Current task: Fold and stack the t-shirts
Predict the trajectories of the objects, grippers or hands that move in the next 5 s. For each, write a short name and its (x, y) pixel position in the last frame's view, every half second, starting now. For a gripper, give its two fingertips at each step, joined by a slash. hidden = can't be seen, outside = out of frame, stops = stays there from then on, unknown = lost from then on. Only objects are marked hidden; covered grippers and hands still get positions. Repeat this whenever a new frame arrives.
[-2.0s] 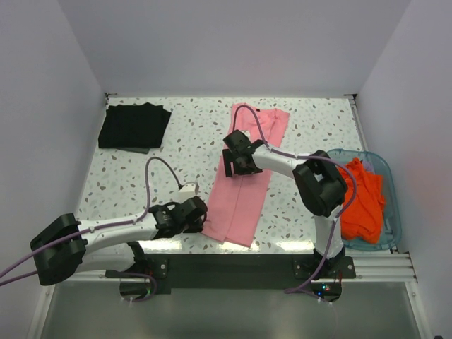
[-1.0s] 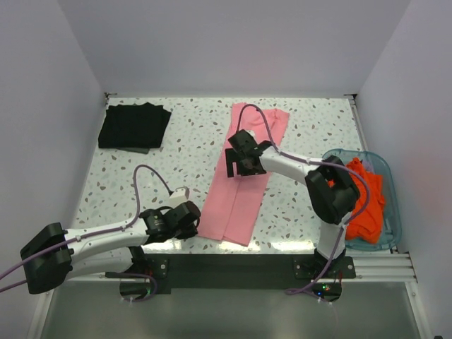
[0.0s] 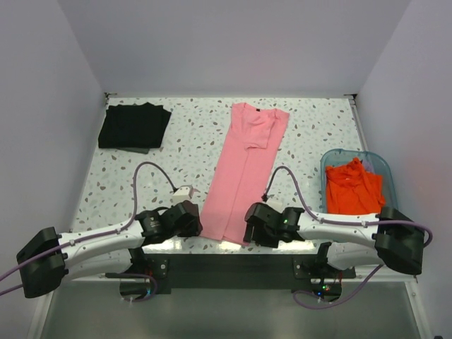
pink t-shirt: (245, 172) (245, 172) (245, 172) (245, 172) (247, 179) (248, 172) (249, 162) (250, 157) stops
robot's left gripper: (192, 227)/(201, 227) (194, 227)/(203, 227) (194, 228)/(202, 228) (196, 232)/(202, 231) (207, 240)/(207, 240) (216, 223)/(216, 223) (223, 178)/(223, 178) (228, 162)/(228, 162) (229, 155)/(229, 155) (218, 149)/(229, 146) (231, 163)/(232, 163)
robot's right gripper: (244, 240)/(260, 244) (236, 244)/(246, 249) (241, 241)/(252, 248) (244, 242)/(249, 245) (260, 246)/(260, 246) (262, 233)/(262, 233) (265, 192)/(265, 192) (269, 175)/(269, 175) (271, 168)/(271, 168) (267, 158)/(281, 163) (256, 162)/(266, 164)

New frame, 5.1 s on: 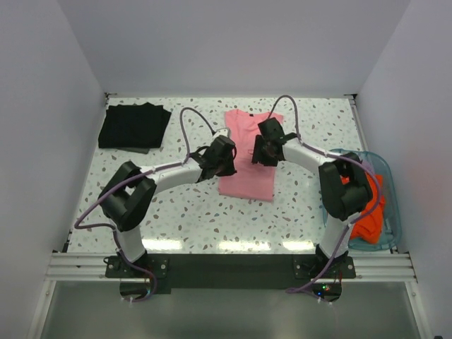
pink t-shirt: (250, 155) (249, 156) (247, 163) (243, 176) (242, 180) (242, 180) (242, 180) (241, 182) (236, 192) (236, 182) (235, 173)
robot's left gripper: (233, 169)/(233, 169) (230, 186)/(230, 186) (228, 196)/(228, 196) (217, 212)/(220, 211) (202, 213)/(209, 213) (203, 218)/(211, 218) (207, 219)/(211, 219) (212, 223)/(212, 223) (211, 240)/(211, 240) (212, 210)/(212, 210) (213, 164)/(213, 164)
robot's right gripper: (254, 162)/(264, 164) (257, 158)/(268, 160) (255, 163)/(268, 166) (261, 167)/(277, 169) (256, 224)/(265, 223) (258, 232)/(267, 233) (256, 231)/(266, 233) (260, 230)/(260, 230) (265, 239)/(265, 239) (267, 213)/(267, 213) (264, 164)/(264, 164)

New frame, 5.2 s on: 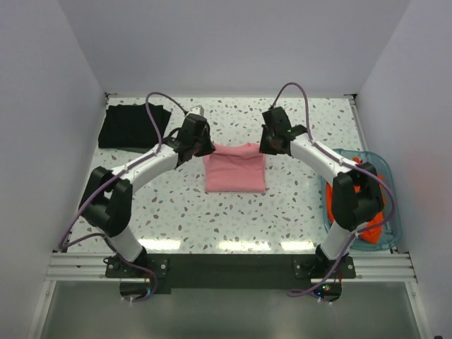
pink t-shirt: (235, 168) (233, 164) (233, 164) (235, 163) (238, 162) (221, 155) (190, 137) (166, 118) (158, 110) (142, 106) (130, 113)
robot's left gripper: (213, 148)/(213, 148) (195, 135)/(209, 130) (195, 152)/(211, 149) (200, 155)/(214, 154) (215, 156)/(222, 156) (208, 149)/(208, 149) (175, 116)/(175, 116) (157, 99)/(157, 100) (156, 91)/(156, 91) (140, 80)/(140, 80) (95, 101)/(119, 101)
robot's right gripper: (263, 151)/(263, 151) (253, 140)/(270, 142) (248, 157)/(265, 158) (251, 159)/(268, 160) (253, 156)/(270, 158) (252, 145)/(271, 148) (243, 144)/(263, 146) (234, 149)/(254, 149) (231, 145)/(251, 146) (228, 141)/(248, 142) (229, 149)/(250, 148)

